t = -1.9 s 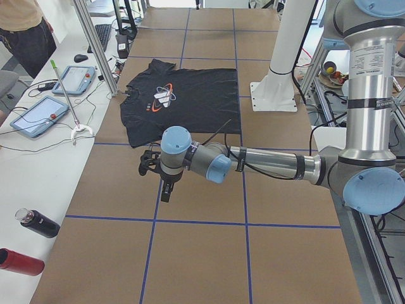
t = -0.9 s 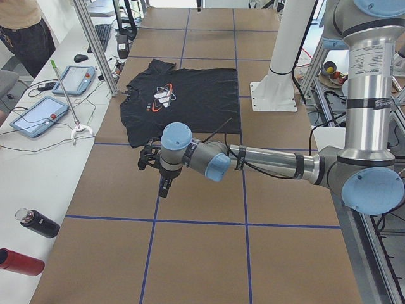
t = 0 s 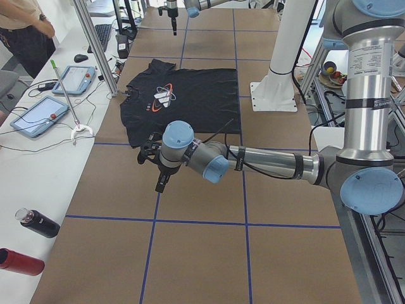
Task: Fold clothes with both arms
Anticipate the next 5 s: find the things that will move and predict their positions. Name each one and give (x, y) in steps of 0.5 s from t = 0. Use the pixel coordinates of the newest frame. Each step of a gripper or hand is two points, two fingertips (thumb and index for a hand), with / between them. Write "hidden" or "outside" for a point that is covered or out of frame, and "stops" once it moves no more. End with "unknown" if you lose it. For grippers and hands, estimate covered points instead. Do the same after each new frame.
hand on the left: (51, 35)/(54, 35) (38, 43)/(40, 45) (25, 50)/(26, 54) (19, 54)/(19, 59) (23, 52)/(22, 57) (26, 51)/(25, 56) (12, 53)/(9, 60) outside outside outside outside
hand on the right: (49, 27)/(53, 32) (51, 29)/(54, 34) (52, 32)/(56, 36) (52, 33)/(55, 37) (50, 32)/(53, 36) (47, 32)/(49, 36) (29, 34)/(34, 36) (17, 32)/(22, 35) (8, 30)/(12, 32) (2, 28)/(5, 30) outside
robot's left gripper: (160, 188)/(168, 169) (160, 188)/(168, 168) (160, 187)/(168, 167) (160, 186)/(169, 167) (160, 187)/(169, 168) (161, 188)/(169, 168) (161, 188)/(169, 169) (160, 186)/(169, 167) (160, 182)/(169, 163) (160, 180)/(169, 161) (159, 178)/(169, 159)
robot's right gripper: (177, 36)/(176, 31) (161, 50)/(163, 44) (155, 59)/(158, 53) (153, 61)/(156, 56) (154, 62)/(156, 57) (153, 61)/(155, 58) (154, 60)/(154, 60) (152, 58)/(152, 58) (157, 66)/(157, 66) (155, 77)/(155, 77) (155, 84)/(155, 84)

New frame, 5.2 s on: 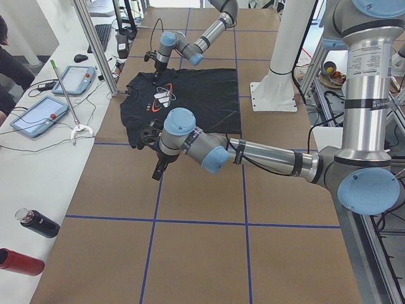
hand on the right: outside outside outside outside outside (46, 60)/(49, 62) outside outside outside (49, 56)/(53, 58) (40, 48)/(43, 47)
robot's left gripper: (157, 176)/(166, 157) (147, 149)/(156, 132) (146, 137)/(154, 122) (131, 142)/(138, 130) (128, 145)/(133, 138) (129, 147)/(133, 141) (130, 146)/(133, 142) (132, 132)/(132, 132) (145, 108)/(145, 108) (143, 107)/(143, 107) (140, 102)/(140, 102)
robot's right gripper: (155, 86)/(157, 83) (158, 81)/(162, 76) (171, 63)/(175, 61) (182, 53)/(186, 51) (183, 52)/(187, 50) (182, 52)/(186, 50) stops

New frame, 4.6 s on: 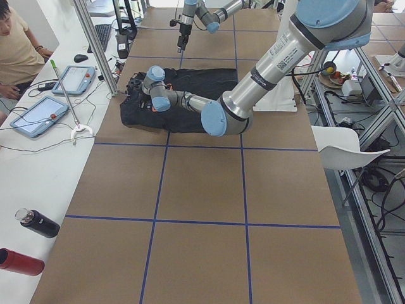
hand on the left: (18, 89)/(20, 94) (22, 85)/(25, 90) (27, 81)/(29, 85) (29, 79)/(32, 83) (29, 80)/(31, 84) (28, 82)/(30, 85) (28, 81)/(30, 85) (30, 78)/(32, 82) (31, 77)/(32, 82) (28, 84)/(29, 88) (26, 88)/(28, 92)
hand on the right: (49, 56)/(53, 58) (36, 45)/(39, 43) (24, 33)/(26, 27) (20, 32)/(22, 24) (29, 44)/(31, 40) (37, 56)/(41, 56) (42, 62)/(46, 64) (43, 62)/(46, 64) stops
robot's left gripper: (141, 106)/(141, 106) (141, 102)/(141, 101) (144, 98)/(145, 90) (161, 99)/(163, 84) (172, 102)/(173, 87) (173, 102)/(174, 86) (174, 103)/(175, 87) (175, 103)/(176, 88) (175, 104)/(176, 89) (178, 104)/(178, 89) (204, 112)/(201, 97)
robot's right gripper: (180, 53)/(184, 51) (180, 54)/(184, 51) (180, 53)/(184, 51) (190, 54)/(197, 52) (218, 61)/(224, 58) (233, 68)/(237, 64) (236, 73)/(239, 69) (236, 73)/(239, 69) (236, 72)/(238, 70) (237, 70)/(237, 70) (240, 64)/(240, 64)

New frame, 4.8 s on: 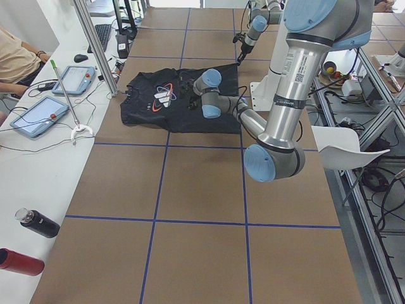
black printed T-shirt: (182, 100) (183, 99) (185, 98) (186, 98) (186, 98) (186, 98) (186, 98) (188, 97) (191, 95) (194, 94) (188, 95)
robot's left gripper: (188, 106)/(187, 91) (221, 124)/(216, 109) (240, 132)/(234, 120) (243, 129)/(239, 121) (243, 132)/(239, 124) (242, 131)/(239, 126) (240, 128)/(240, 128) (243, 120)/(243, 120) (252, 109)/(252, 109) (254, 94)/(254, 94) (228, 89)/(227, 89)
robot's right gripper: (238, 66)/(238, 66) (242, 63)/(242, 63) (242, 63)/(242, 63) (242, 63)/(242, 63) (242, 63)/(242, 63) (241, 63)/(241, 63) (241, 63)/(241, 63) (241, 60)/(241, 60) (245, 55)/(245, 55) (244, 51)/(244, 51) (224, 52)/(224, 52)

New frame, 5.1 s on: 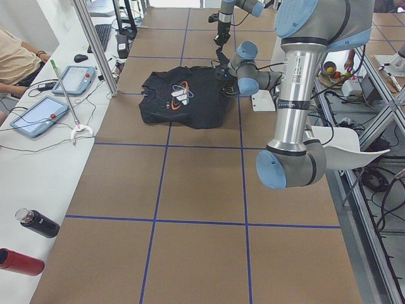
black printed T-shirt: (187, 96) (182, 96) (176, 97) (174, 97) stops
robot's left gripper: (222, 90)/(222, 90) (190, 96)/(190, 96) (173, 102)/(173, 102) (166, 104)/(166, 104) (160, 107)/(160, 107) (152, 113)/(152, 113) (148, 119)/(148, 119) (146, 124)/(145, 119) (146, 121)/(144, 115) stops
robot's right gripper: (221, 52)/(221, 52) (198, 48)/(198, 48) (181, 46)/(181, 46) (173, 47)/(173, 47) (168, 48)/(168, 48) (163, 55)/(163, 55) (162, 60)/(163, 59) (159, 60)/(162, 59) (173, 62)/(180, 61) (190, 64)/(197, 62) (195, 69)/(202, 66)

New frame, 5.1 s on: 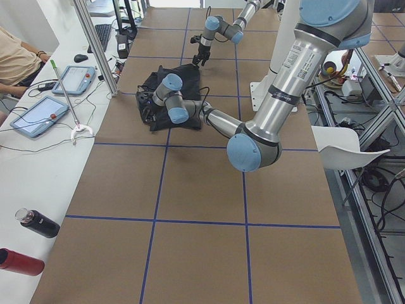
black printed T-shirt: (171, 98) (171, 98) (174, 96) (186, 92) (197, 88) (206, 85) stops
robot's left gripper: (145, 121)/(144, 115) (144, 118)/(143, 112) (144, 118)/(143, 112) (146, 116)/(145, 110) (154, 107)/(153, 101) (167, 100)/(166, 93) (185, 103)/(182, 94) (197, 112)/(194, 103) (202, 115)/(199, 107) (204, 118)/(201, 111) (204, 119)/(201, 112)
robot's right gripper: (195, 69)/(202, 66) (197, 70)/(200, 68) (200, 68)/(200, 68) (213, 62)/(213, 62) (238, 63)/(238, 63) (252, 63)/(252, 63) (244, 61)/(248, 58) (218, 55)/(227, 52) (209, 55)/(217, 53) stops

